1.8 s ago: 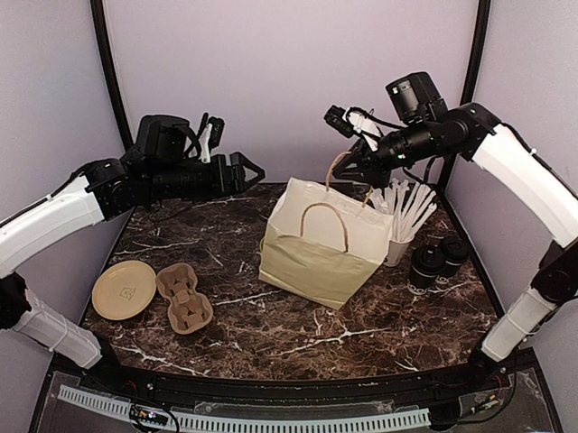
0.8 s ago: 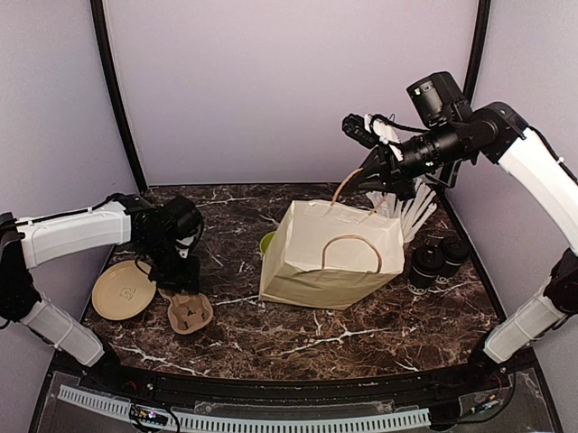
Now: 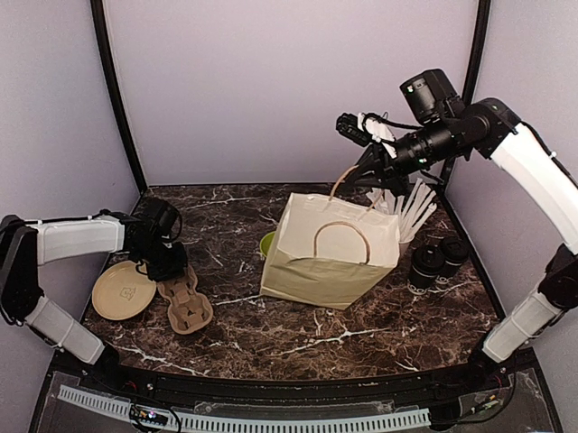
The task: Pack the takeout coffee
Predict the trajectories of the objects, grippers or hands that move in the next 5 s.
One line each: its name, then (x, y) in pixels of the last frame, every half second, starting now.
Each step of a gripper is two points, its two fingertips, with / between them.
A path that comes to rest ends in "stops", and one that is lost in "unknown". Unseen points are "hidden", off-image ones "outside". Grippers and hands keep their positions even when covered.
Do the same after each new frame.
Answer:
cream paper bag: (330, 250) (361, 248) (358, 250) (358, 245) (361, 242) (358, 245) (356, 244) (355, 245) (354, 246) (346, 243) (324, 241)
brown cardboard cup carrier: (184, 299) (190, 278) (196, 269) (196, 269) (196, 269) (196, 269) (196, 269) (197, 249) (206, 197) (218, 139) (226, 108)
robot's left gripper: (181, 274)/(183, 273) (206, 259)/(210, 258) (206, 231)/(223, 231) (192, 251)/(208, 258) (186, 258)/(203, 265) (189, 263)/(203, 268) (191, 268)/(203, 273) (191, 258)/(201, 261) (199, 232)/(208, 234) (212, 130)/(217, 132) (223, 111)/(226, 114)
robot's right gripper: (347, 183)/(347, 182) (355, 176)/(355, 175) (358, 174)/(358, 174) (359, 170)/(359, 169) (356, 172)/(356, 171) (355, 172)/(355, 172) (354, 173)/(354, 173) (353, 174)/(353, 173) (351, 178)/(351, 177) (342, 173)/(342, 173) (319, 167)/(319, 167)

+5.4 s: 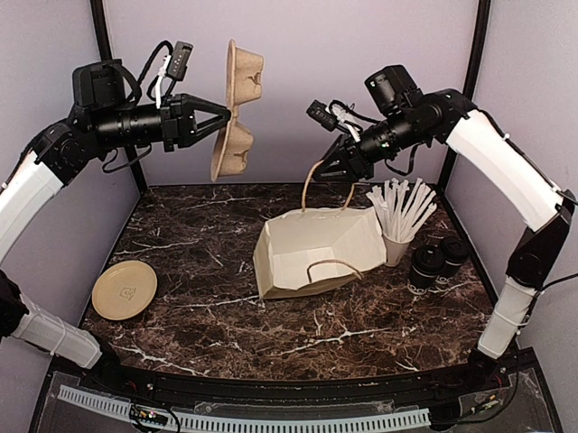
cream paper bag: (318, 252) (317, 254) (317, 254) (317, 254) (316, 255) (307, 258) (291, 259) (273, 267) (270, 283) (268, 287) (266, 290)
brown cardboard cup carrier: (237, 111) (268, 130) (319, 183) (333, 207) (330, 227) (310, 242) (297, 252) (283, 259) (280, 266) (276, 274) (275, 280)
robot's left gripper: (231, 114)/(233, 117) (256, 129)/(256, 135) (320, 197)/(321, 207) (328, 210)/(330, 220) (323, 233)/(326, 243) (299, 241)/(302, 251) (286, 250)/(289, 261) (277, 254)/(279, 266) (274, 265)/(276, 278) (272, 278)/(273, 290) (275, 282)/(276, 296)
robot's right gripper: (315, 178)/(318, 171) (317, 179)/(317, 179) (314, 181)/(315, 181) (313, 181)/(313, 181) (311, 180)/(311, 180) (327, 161)/(333, 151) (325, 202)/(333, 196) (304, 253)/(309, 246) (309, 275)/(311, 270) (325, 255)/(327, 247) (335, 235)/(337, 223)

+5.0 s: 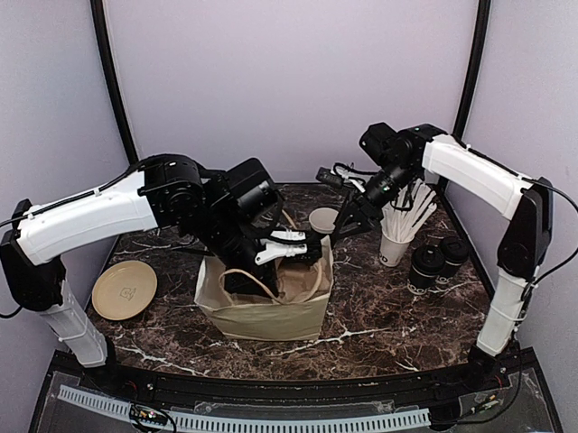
cream paper bag: (266, 290) (266, 290) (265, 291) (263, 292) (262, 293) (267, 292) (269, 290) (269, 290) (269, 290) (272, 281) (283, 248)
brown cardboard cup carrier: (275, 281) (274, 280) (268, 289) (267, 303) (267, 311) hidden hidden hidden hidden hidden hidden
robot's left gripper: (274, 283)/(275, 296) (273, 277)/(274, 290) (256, 288)/(258, 301) (257, 295)/(258, 308) (265, 311)/(265, 323) (264, 304)/(266, 325) (268, 264)/(275, 295) (247, 159)/(262, 195) (244, 176)/(263, 205) (268, 185)/(268, 185) (270, 136)/(270, 137)
robot's right gripper: (335, 237)/(337, 226) (327, 224)/(321, 205) (324, 231)/(319, 213) (322, 229)/(318, 211) (322, 233)/(318, 215) (322, 233)/(318, 215) (326, 227)/(324, 209) (338, 219)/(336, 201) (333, 260)/(314, 226) (257, 249)/(257, 248) (277, 168)/(277, 168)

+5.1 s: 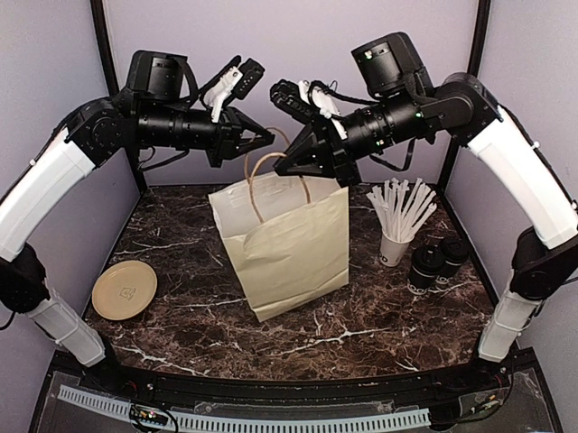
cream paper bag: (284, 244) (315, 281) (316, 280) (307, 271) (272, 260) (259, 280) (269, 318) (264, 279) (258, 266) stops
brown cardboard cup carrier: hidden hidden hidden hidden (271, 280) (256, 290) (261, 308) (257, 292) stops
robot's left gripper: (272, 139)/(272, 140) (258, 152)/(280, 179) (269, 161)/(286, 183) (306, 185)/(306, 185) (270, 182)/(270, 182) (278, 237)/(278, 237) (269, 274)/(269, 275) (275, 223)/(275, 224) (274, 215)/(275, 216) stops
robot's right gripper: (278, 170)/(278, 169) (304, 219)/(297, 186) (357, 186)/(351, 153) (380, 168)/(383, 146) (378, 165)/(381, 146) (375, 170)/(378, 151) (371, 177)/(375, 159) (413, 230)/(420, 211) (431, 256)/(444, 234) (427, 264)/(438, 241) (424, 267)/(434, 244)

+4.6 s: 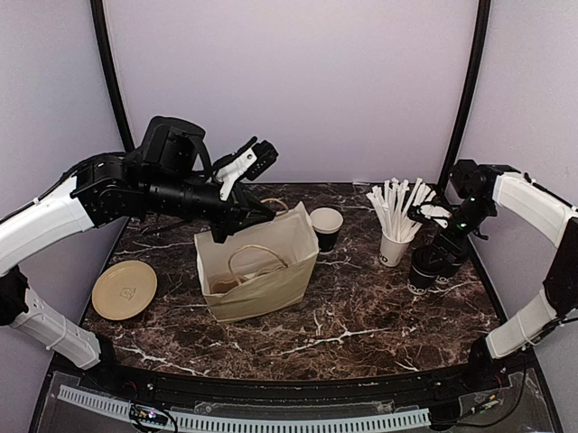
cream paper bag: (257, 264) (256, 264) (256, 263) (256, 261) (262, 259) (278, 265) (298, 272) (317, 279) (318, 283) (318, 287) (319, 277)
brown cardboard cup carrier: (254, 289) (254, 291) (254, 291) hidden hidden hidden hidden hidden hidden (321, 295) (320, 286)
black lidded coffee cup: (424, 269) (424, 269) (422, 270) (401, 261) (374, 182) (355, 186) (338, 221) (321, 256) (328, 264) (337, 270) (340, 269)
robot's left gripper: (273, 215)/(273, 216) (273, 219)/(273, 219) (273, 220)/(273, 221) (274, 209)/(275, 210) (288, 192)/(289, 193) (295, 188)/(295, 188) (302, 176)/(303, 177) (304, 180)/(313, 189) (294, 219)/(315, 244) (299, 241)/(309, 250) (311, 225)/(312, 225)
robot's right gripper: (426, 265)/(437, 242) (424, 267)/(434, 246) (425, 268)/(433, 250) (414, 266)/(417, 244) (402, 171)/(399, 142) (367, 191)/(357, 157) (333, 230)/(327, 193) (338, 264)/(330, 227) (355, 275)/(345, 238) (356, 277)/(347, 241) (358, 275)/(351, 239)

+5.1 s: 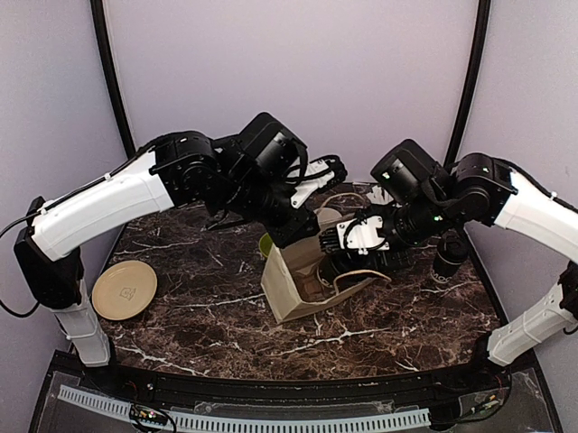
cream paper bag: (318, 274) (328, 280) (338, 297) (338, 296) (338, 294) (338, 292) (336, 294) (337, 296) (335, 289) (323, 284) (311, 270)
brown cardboard cup carrier: (319, 282) (327, 282) (333, 286) (332, 286) (331, 286) (328, 284) (327, 287) (328, 289) hidden (316, 281) hidden
black lidded coffee cup: (340, 268) (356, 282) (358, 294) (353, 289) (348, 286) (343, 286) (341, 288) (340, 290) (337, 288) (324, 281) (313, 274)
robot's left gripper: (308, 220)/(316, 231) (293, 174)/(316, 209) (251, 159)/(279, 176) (254, 157)/(279, 171) (265, 173)/(288, 186) (267, 179)/(289, 192) (265, 185)/(287, 198) (263, 185)/(285, 197) (264, 180)/(285, 191) (256, 181)/(278, 192) (234, 186)/(255, 196)
robot's right gripper: (357, 274)/(350, 238) (371, 289)/(364, 254) (375, 306)/(367, 272) (371, 296)/(366, 262) (363, 293)/(360, 260) (356, 293)/(354, 261) (350, 295)/(348, 263) (353, 299)/(349, 268) (351, 293)/(349, 262) (340, 292)/(336, 261) (327, 285)/(322, 257)

